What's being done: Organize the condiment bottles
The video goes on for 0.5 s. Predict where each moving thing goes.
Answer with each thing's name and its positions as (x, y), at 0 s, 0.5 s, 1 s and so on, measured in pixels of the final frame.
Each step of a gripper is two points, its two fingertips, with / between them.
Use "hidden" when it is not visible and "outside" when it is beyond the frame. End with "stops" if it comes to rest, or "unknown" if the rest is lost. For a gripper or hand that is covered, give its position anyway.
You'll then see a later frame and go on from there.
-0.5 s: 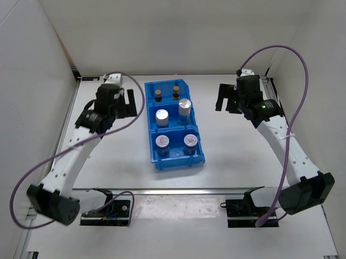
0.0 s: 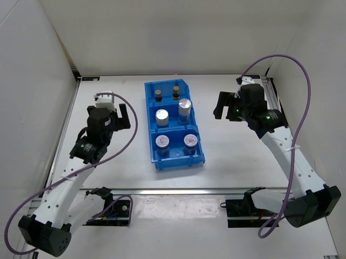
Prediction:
robot's left gripper: (106, 115)/(126, 114) (105, 121)/(125, 121)

